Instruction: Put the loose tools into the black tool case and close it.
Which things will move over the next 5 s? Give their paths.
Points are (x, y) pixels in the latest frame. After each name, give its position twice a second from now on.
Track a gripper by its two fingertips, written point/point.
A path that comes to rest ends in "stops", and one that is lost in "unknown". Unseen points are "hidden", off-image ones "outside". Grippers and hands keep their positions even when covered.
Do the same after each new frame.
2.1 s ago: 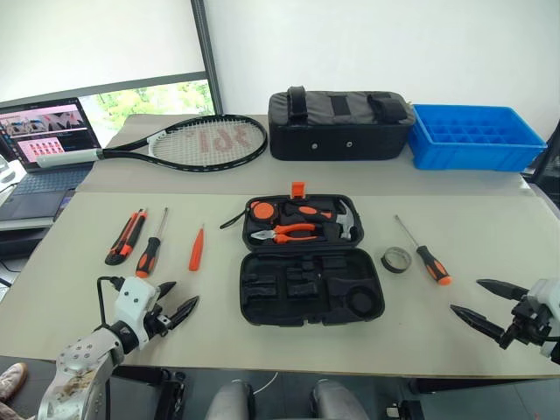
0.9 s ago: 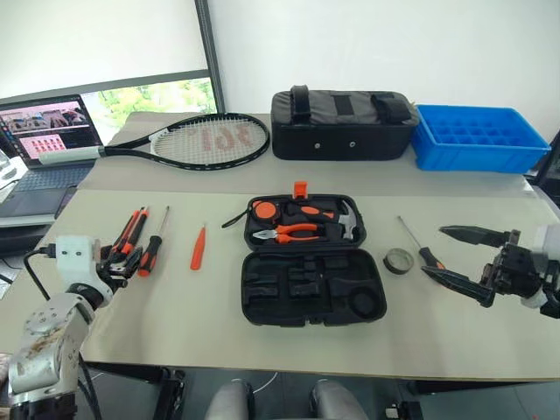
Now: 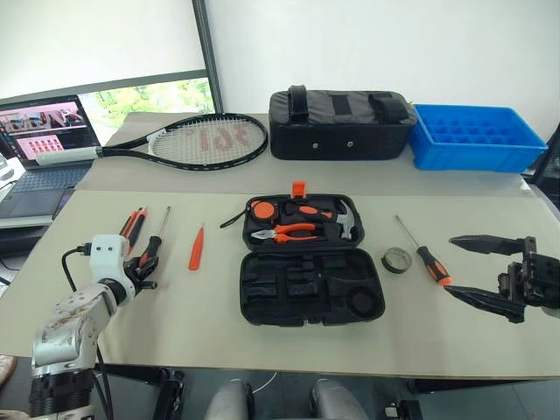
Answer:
black and orange screwdriver: (153, 247) (200, 198) (285, 255) (295, 260) (291, 255) (289, 255) (290, 255) (292, 256) stops
left gripper: (140, 258)/(157, 258) (193, 202)/(204, 211) (264, 250)/(264, 265) (277, 253)/(276, 268) (282, 246)/(281, 271) (298, 238)/(299, 249) (307, 240)/(309, 244) (310, 242)/(312, 245) (311, 248)/(313, 251) (310, 252)/(311, 255) (305, 243)/(306, 255)
right gripper: (449, 241)/(444, 287) (447, 238)/(444, 284) (450, 248)/(447, 295) (459, 257)/(453, 303) (462, 261)/(454, 308) (459, 259)/(451, 306) (460, 260)/(451, 307) (462, 259)/(452, 306) (463, 258)/(453, 306) (463, 258)/(452, 303) (463, 250)/(444, 283)

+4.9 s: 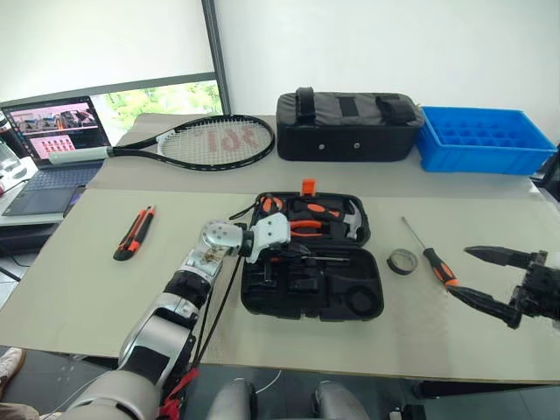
black and orange screwdriver: (434, 259) (431, 257) (421, 256) (425, 216) (345, 262) (336, 265) (327, 269) stops
left gripper: (310, 250)/(310, 255) (284, 216)/(292, 257) (267, 220)/(274, 270) (251, 223)/(257, 267) (224, 235)/(233, 278) (222, 240)/(230, 284) (220, 241)/(228, 286) (223, 242)/(231, 287) (220, 248)/(229, 291) (203, 248)/(221, 269) (186, 249)/(213, 246)
right gripper: (464, 249)/(446, 287) (462, 251)/(435, 267) (440, 258)/(433, 267) (450, 230)/(438, 239) (376, 259)/(376, 275) (371, 249)/(372, 273) (368, 238)/(368, 271) (333, 257)/(331, 262) (330, 263)/(328, 269) (368, 245)/(365, 267) (407, 226)/(402, 266)

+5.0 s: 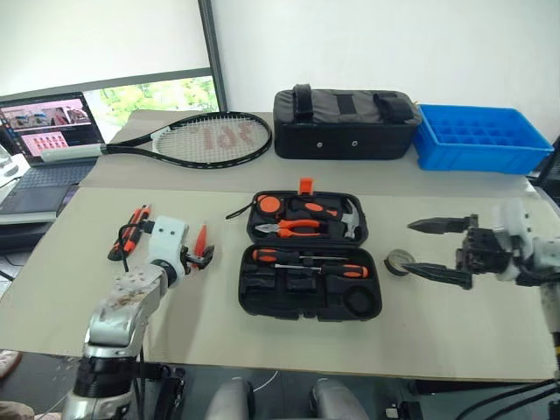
orange voltage tester pen: (199, 249) (224, 249) (256, 249) (283, 266) (278, 275) (286, 274) stops
left gripper: (186, 249)/(213, 246) (216, 247)/(235, 250) (250, 245)/(260, 254) (277, 256)/(281, 272) (275, 266)/(271, 281) (280, 266)/(277, 281) (293, 231)/(294, 259) (298, 242)/(301, 262) (298, 264)/(299, 275) (284, 262)/(285, 267) (215, 188)/(220, 191)
right gripper: (407, 226)/(402, 266) (421, 227)/(418, 268) (426, 230)/(426, 271) (431, 235)/(434, 277) (438, 239)/(440, 282) (437, 242)/(438, 286) (437, 242)/(438, 286) (437, 243)/(438, 286) (437, 243)/(438, 287) (435, 240)/(436, 283) (423, 225)/(424, 269)

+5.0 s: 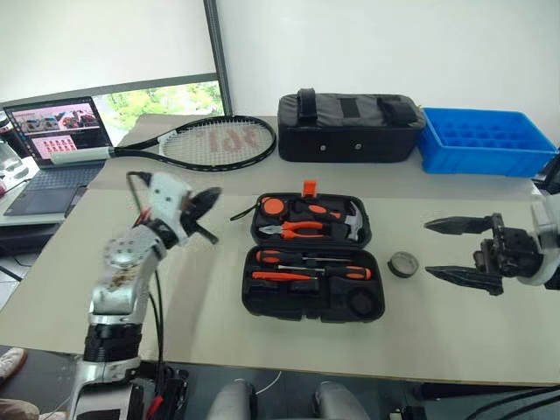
black tool case: (313, 258) (313, 258) (313, 258) (313, 258) (313, 258) (307, 257) (297, 255) stops
black and orange screwdriver: (296, 257) (296, 257) (296, 257) (296, 257) (296, 257) (290, 257) (280, 256) stops
black and orange screwdriver: (333, 271) (333, 271) (333, 271) (333, 271) (333, 271) (327, 270) (317, 267) stops
orange voltage tester pen: (283, 276) (283, 276) (283, 276) (283, 276) (283, 276) (278, 276) (270, 276) stops
orange and black utility knife: (136, 234) (137, 231) (138, 230) (135, 230) (181, 196) (247, 222) (297, 263) (293, 293) (287, 297) stops
roll of black tape: (403, 264) (403, 264) (403, 264) (403, 264) (403, 264) (398, 261) (389, 255) stops
left gripper: (215, 188)/(220, 191) (143, 212)/(162, 214) (126, 231)/(152, 231) (128, 233)/(144, 234) (172, 196)/(186, 208) (239, 217)/(244, 236) (285, 255)/(284, 277) (279, 283)/(282, 305) (274, 284)/(274, 306) (277, 268)/(276, 280) (298, 270)/(297, 280)
right gripper: (423, 225)/(424, 269) (415, 219)/(416, 260) (413, 218)/(413, 259) (412, 218)/(413, 259) (414, 219)/(415, 261) (423, 227)/(421, 268) (437, 239)/(431, 278) (445, 244)/(439, 285) (440, 249)/(437, 291) (437, 247)/(435, 291) (433, 250)/(432, 294)

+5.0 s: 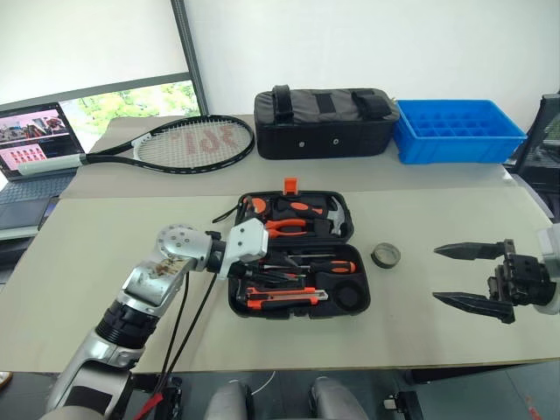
roll of black tape: (385, 255) (385, 255) (385, 255) (385, 255) (385, 255) (385, 255) (374, 264) (351, 288) (349, 296) stops
left gripper: (298, 270)/(297, 280) (300, 300)/(299, 305) (304, 300)/(305, 304) (302, 270)/(304, 282) (274, 223)/(275, 273) (277, 237)/(274, 291) (276, 243)/(270, 296) (273, 250)/(264, 303) (258, 235)/(255, 280) (237, 209)/(241, 234) (237, 208)/(236, 215)
right gripper: (433, 250)/(432, 294) (434, 250)/(433, 295) (433, 255)/(432, 299) (412, 248)/(407, 287) (391, 245)/(388, 279) (386, 258)/(382, 265) (375, 269)/(372, 277) (353, 290)/(353, 304) (355, 265)/(353, 288) (356, 221)/(350, 243) (343, 217)/(343, 222)

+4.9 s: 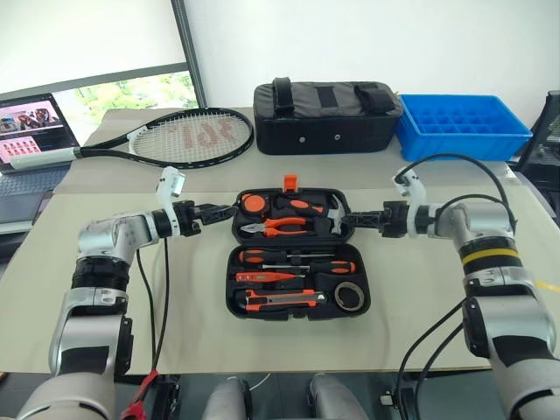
black tool case: (297, 255) (294, 255) (295, 255) (300, 243) (299, 228) (297, 228) (301, 252) (302, 249) (297, 232) (298, 225) (302, 225)
black and orange screwdriver: (280, 256) (277, 256) (278, 256) (283, 251) (282, 242) (280, 234) hidden hidden hidden hidden hidden
black and orange screwdriver: (317, 267) (315, 267) (316, 266) (320, 260) (318, 252) (313, 244) hidden hidden hidden hidden hidden
orange voltage tester pen: (270, 276) (266, 277) (267, 278) (273, 271) (271, 262) (269, 251) hidden hidden hidden hidden hidden
orange and black utility knife: (283, 299) (281, 300) (283, 300) (289, 293) (286, 283) (280, 272) hidden hidden hidden hidden hidden
roll of black tape: (349, 296) (347, 296) (350, 294) (355, 285) (350, 278) (342, 270) hidden hidden hidden hidden hidden
left gripper: (236, 207)/(235, 214) (239, 210)/(238, 216) (245, 217)/(243, 222) (239, 212)/(238, 217) (234, 200)/(234, 207) (230, 200)/(231, 213) (226, 234)/(227, 254) (204, 215)/(215, 242) (256, 207)/(265, 235) (281, 205)/(289, 232) (285, 208)/(294, 233)
right gripper: (343, 217)/(342, 221) (345, 218)/(346, 222) (345, 217)/(346, 221) (351, 209)/(352, 213) (359, 203)/(360, 208) (362, 210)/(361, 218) (372, 240)/(368, 261) (375, 274)/(372, 299) (367, 226)/(358, 246) (344, 234)/(331, 250) (329, 252)/(313, 263)

